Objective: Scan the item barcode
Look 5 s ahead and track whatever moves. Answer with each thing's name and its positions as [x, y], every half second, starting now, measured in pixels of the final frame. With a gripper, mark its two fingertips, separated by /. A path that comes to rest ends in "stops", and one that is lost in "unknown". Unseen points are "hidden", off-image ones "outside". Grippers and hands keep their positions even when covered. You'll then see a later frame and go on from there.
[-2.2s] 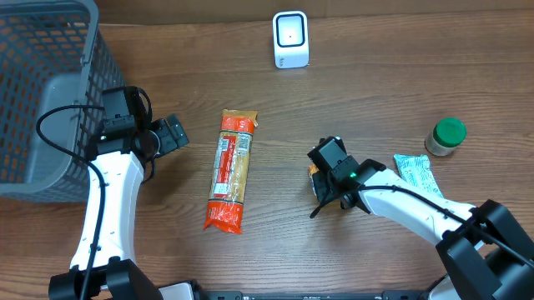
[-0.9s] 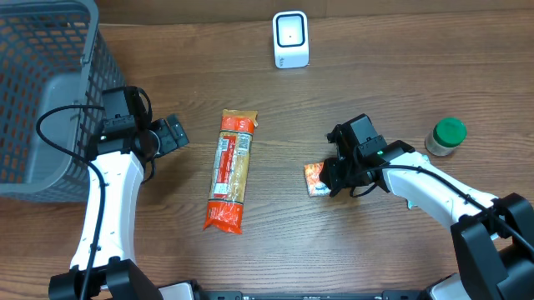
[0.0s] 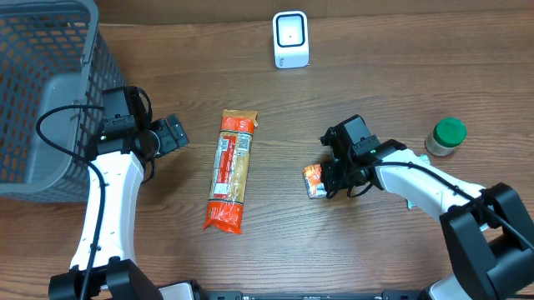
small orange tissue pack: [315, 181] [315, 157] [324, 125] [330, 92] hidden hidden hidden hidden [290, 22] hidden hidden
robot's right gripper: [324, 180]/[324, 180] [324, 156]/[324, 156] [330, 143]/[330, 143] [348, 83]/[348, 83] [337, 38]/[337, 38] [307, 7]/[307, 7] [301, 4]/[301, 4] [296, 19]/[296, 19] [294, 24]/[294, 24] [308, 8]/[308, 8] [425, 68]/[425, 68]

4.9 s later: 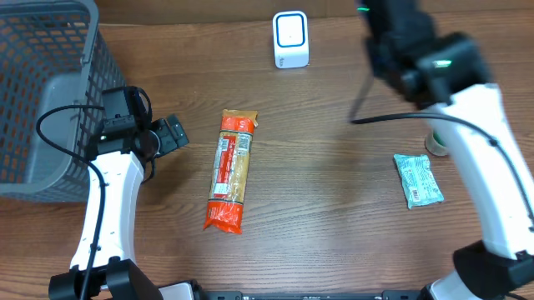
small orange tissue pack: hidden [426, 146] [421, 168] stops
red stick sachet: [224, 165] [224, 165] [224, 165] [224, 165] [224, 165] [224, 165] [224, 165] [224, 165] [227, 162] [237, 157] [230, 181]
robot's right gripper: [404, 39]/[404, 39] [433, 138]/[433, 138] [427, 163]/[433, 163] [396, 152]/[420, 152] [270, 137]/[303, 138] [224, 163]/[231, 162] [223, 169]/[238, 167] [215, 177]/[230, 174] [225, 175]/[226, 175] [243, 165]/[243, 165] [242, 194]/[242, 194]

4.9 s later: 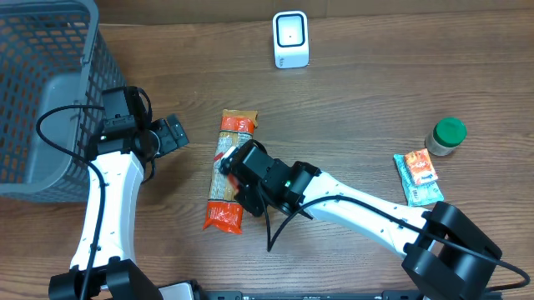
red stick sachet: [230, 178] [230, 190] [239, 197] [263, 200] [270, 198] [270, 198] [270, 198] [279, 194] [295, 187] [299, 186] [309, 186]
robot's right gripper: [243, 191]/[243, 191] [243, 201]/[244, 200] [240, 206]/[245, 194] [258, 192]/[271, 180] [263, 191]/[263, 191] [273, 192]/[273, 192] [268, 194]/[268, 194] [289, 187]/[289, 187] [304, 166]/[305, 166] [299, 186]/[299, 186] [311, 197]/[311, 197]

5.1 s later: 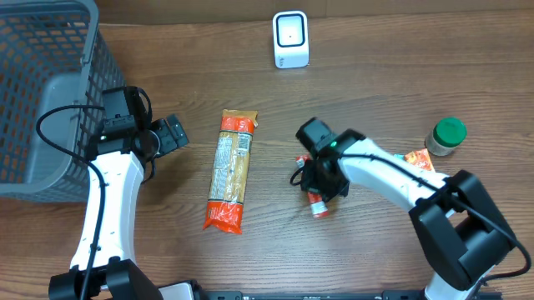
red stick sachet: [311, 187] [312, 186] [312, 186] [313, 186] [313, 186] [314, 187] [314, 187] [310, 184] [306, 172] [315, 132] [311, 44]
robot's right gripper: [316, 191]/[316, 191] [318, 187]/[333, 184] [323, 195]/[332, 192] [320, 206]/[329, 202] [319, 204]/[328, 200] [323, 205]/[325, 204] [324, 205]/[324, 205] [325, 197]/[325, 197] [323, 203]/[323, 203] [337, 149]/[337, 149] [338, 56]/[338, 56]

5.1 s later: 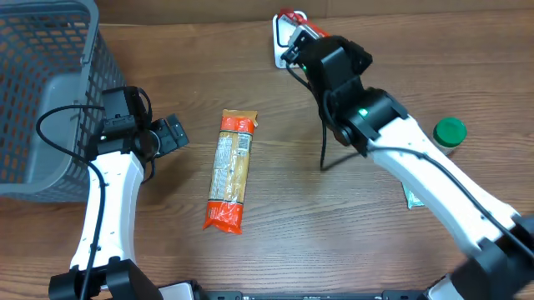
red stick sachet: [310, 26] [308, 28] [311, 31] [314, 34] [314, 35] [313, 36] [310, 24] [306, 8] hidden [372, 151] [377, 158]
robot's right gripper: [341, 46]/[341, 46] [330, 40]/[330, 40] [331, 34]/[331, 34] [336, 40]/[336, 40] [334, 46]/[334, 46] [332, 37]/[332, 37] [337, 29]/[337, 29] [327, 18]/[327, 18] [387, 102]/[387, 102] [377, 163]/[377, 163] [381, 180]/[381, 180]

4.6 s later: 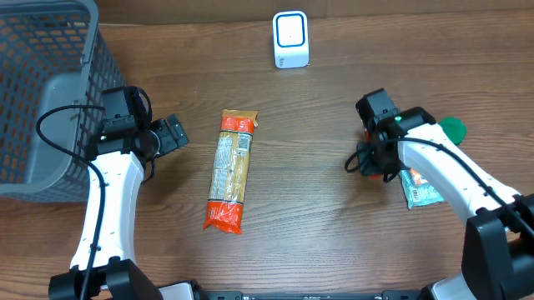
red stick sachet: [372, 151] [379, 160] stops
robot's left gripper: [142, 151]/[178, 133] [142, 152]/[178, 133] [142, 152]/[178, 133] [142, 151]/[178, 133] [142, 151]/[178, 133] [182, 149]/[209, 135] [212, 163]/[248, 160] [210, 170]/[246, 168] [212, 177]/[245, 177] [221, 174]/[233, 174] [221, 170]/[242, 174]
robot's right gripper: [377, 167]/[377, 167] [380, 179]/[384, 179] [364, 171]/[383, 170] [294, 157]/[324, 159] [263, 168]/[298, 170] [277, 169]/[313, 174] [368, 136]/[404, 156] [393, 132]/[427, 157] stops

